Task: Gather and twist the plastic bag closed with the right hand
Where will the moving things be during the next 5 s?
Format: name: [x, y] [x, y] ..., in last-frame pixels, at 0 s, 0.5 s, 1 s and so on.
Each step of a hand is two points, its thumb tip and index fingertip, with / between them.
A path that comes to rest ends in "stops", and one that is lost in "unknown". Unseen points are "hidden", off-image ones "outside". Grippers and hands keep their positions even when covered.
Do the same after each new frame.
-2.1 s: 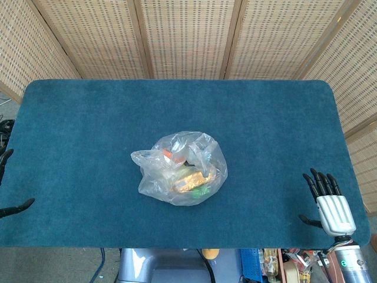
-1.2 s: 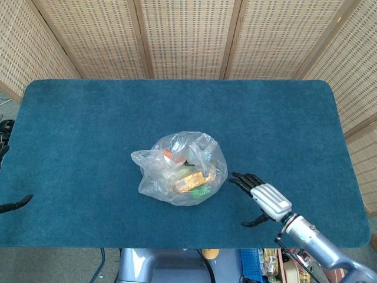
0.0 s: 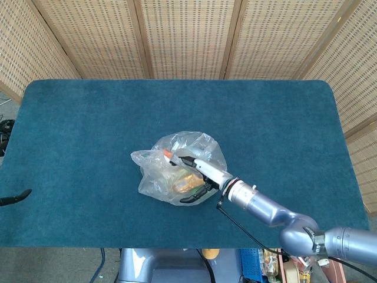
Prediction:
left robot hand: [31, 190]/[8, 141] [31, 189]/[8, 140] [32, 188]/[8, 139] [55, 176]/[45, 129] [103, 172]/[116, 148] [129, 166]/[143, 150] [129, 165]/[145, 150] [130, 165]/[144, 152] [139, 164]/[146, 154] [143, 156]/[147, 144] [144, 142]/[148, 124]
right robot hand: [180, 201]/[170, 163] [172, 202]/[164, 176] [164, 193]/[157, 176] [174, 196]/[165, 179] [179, 195]/[171, 178] [182, 188]/[174, 172] [184, 183]/[177, 168] [185, 183]/[178, 168] [186, 185]/[178, 170] stops

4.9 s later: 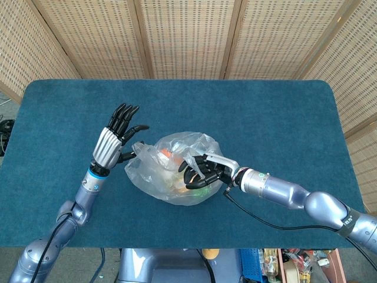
left robot hand: [143, 142]/[148, 127] [152, 142]/[151, 115] [164, 143]/[170, 119] [172, 142]/[182, 117] [171, 140]/[182, 114] [166, 139]/[177, 114] [168, 140]/[178, 113] [171, 140]/[181, 113] [173, 138]/[182, 110] [172, 137]/[182, 108] [172, 136]/[182, 107]
right robot hand: [186, 186]/[179, 171] [181, 185]/[174, 169] [177, 176]/[171, 162] [173, 173]/[164, 164] [174, 168]/[164, 157] [178, 167]/[168, 155] [173, 167]/[166, 152] [170, 169]/[158, 157] [164, 166]/[153, 156] [163, 164]/[151, 157] [163, 165]/[150, 162]

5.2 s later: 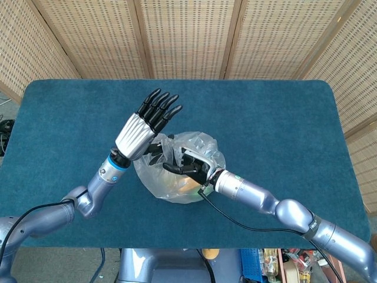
clear plastic bag of groceries: [180, 167] [180, 167] [180, 165] [180, 165] [179, 164] [178, 163] [177, 161] [177, 159] stops
left robot hand: [173, 136]/[182, 106] [170, 134]/[180, 105] [160, 139]/[176, 103] [161, 139]/[169, 104] [147, 141]/[151, 105] [138, 141]/[137, 103] [130, 140]/[126, 101] [118, 137]/[111, 97] [99, 132]/[89, 91] [79, 131]/[65, 89] [72, 133]/[55, 91]
right robot hand: [163, 165]/[150, 164] [170, 163]/[156, 163] [175, 158]/[159, 159] [176, 155]/[161, 156] [175, 152]/[160, 152] [172, 146]/[158, 146] [171, 137]/[157, 139] [173, 131]/[159, 136] [174, 131]/[161, 140] [171, 134]/[161, 142] [174, 128]/[162, 134]

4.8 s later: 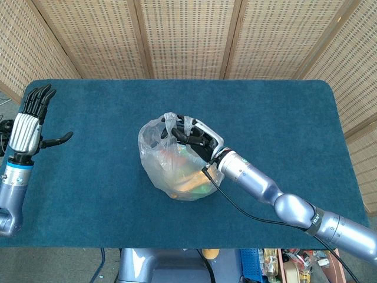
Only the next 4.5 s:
left robot hand: [72, 133]/[56, 90] [71, 134]/[54, 91] [65, 141]/[45, 98] [56, 150]/[34, 108] [49, 158]/[25, 116] [40, 161]/[14, 121] [38, 161]/[13, 121] [37, 162]/[12, 121] [37, 164]/[12, 123] [31, 168]/[7, 125]
right robot hand: [173, 130]/[162, 137] [176, 122]/[162, 127] [173, 126]/[159, 131] [171, 119]/[157, 125] [168, 115]/[153, 125] [164, 117]/[157, 140] [165, 129]/[168, 154] [166, 137]/[185, 158] [164, 134]/[184, 154] [152, 133]/[176, 150]

